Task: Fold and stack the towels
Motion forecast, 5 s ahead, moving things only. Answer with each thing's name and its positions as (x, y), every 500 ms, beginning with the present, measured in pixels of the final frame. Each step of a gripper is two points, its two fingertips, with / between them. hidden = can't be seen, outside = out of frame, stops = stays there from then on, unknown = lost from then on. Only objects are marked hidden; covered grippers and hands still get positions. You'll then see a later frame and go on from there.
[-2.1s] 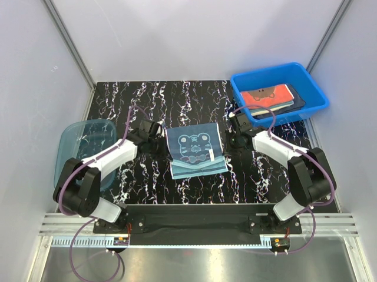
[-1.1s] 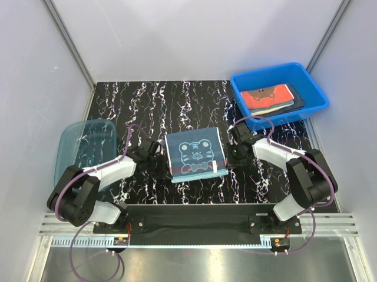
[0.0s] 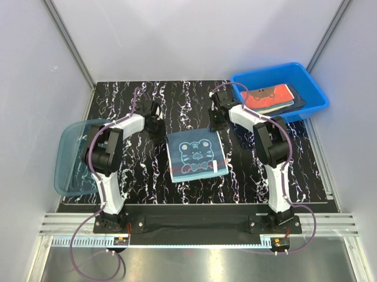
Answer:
blue tiger towel: (197, 155) (197, 154) (197, 154) (196, 153) (196, 153) (196, 153) (195, 149) (196, 145) (199, 149) (199, 154) (199, 156)
robot's left gripper: (166, 142)/(168, 142) (165, 129)/(168, 130) (167, 132)/(171, 133) (167, 131)/(168, 132) (166, 131)/(169, 132) (165, 132)/(168, 133) (167, 126)/(167, 126) (166, 126)/(166, 126) (169, 141)/(169, 141) (170, 150)/(170, 150) (170, 161)/(170, 161)
robot's right gripper: (212, 130)/(213, 130) (209, 127)/(214, 125) (215, 124)/(219, 120) (215, 129)/(217, 127) (216, 128)/(216, 128) (216, 128)/(216, 128) (216, 124)/(216, 124) (221, 121)/(221, 121) (225, 128)/(225, 128) (228, 145)/(228, 145) (228, 155)/(228, 155)

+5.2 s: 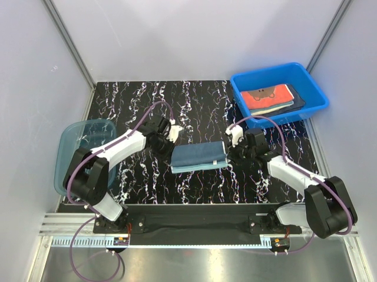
blue tiger towel: (199, 157) (200, 157) (201, 157) (199, 158) (198, 158) (199, 155) (218, 131) (237, 108) (250, 94) (261, 89) (264, 90)
robot's left gripper: (170, 163)/(170, 163) (172, 161)/(175, 162) (176, 172)/(178, 173) (178, 156)/(181, 156) (170, 149)/(173, 150) (166, 144)/(169, 145) (164, 144)/(167, 145) (164, 146)/(167, 147) (168, 149)/(171, 150) (171, 151)/(174, 152) (173, 152)/(176, 153)
robot's right gripper: (228, 156)/(228, 156) (222, 142)/(225, 141) (221, 157)/(223, 157) (217, 152)/(225, 152) (218, 153)/(226, 153) (218, 156)/(218, 156) (222, 140)/(222, 140) (252, 100)/(252, 100) (271, 90)/(271, 90) (282, 82)/(282, 82) (281, 82)/(293, 82)

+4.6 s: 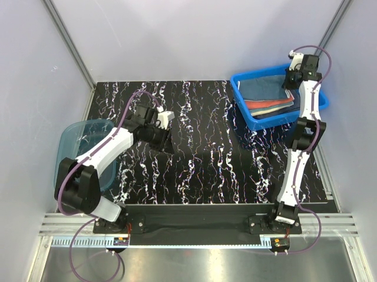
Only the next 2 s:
robot's left gripper: (171, 152)/(174, 153) (174, 148)/(177, 150) (163, 102)/(180, 111) (150, 111)/(168, 119) (147, 110)/(165, 119)
robot's right gripper: (283, 86)/(283, 86) (279, 81)/(295, 82) (247, 73)/(265, 73) (252, 105)/(267, 111) (255, 106)/(270, 112)

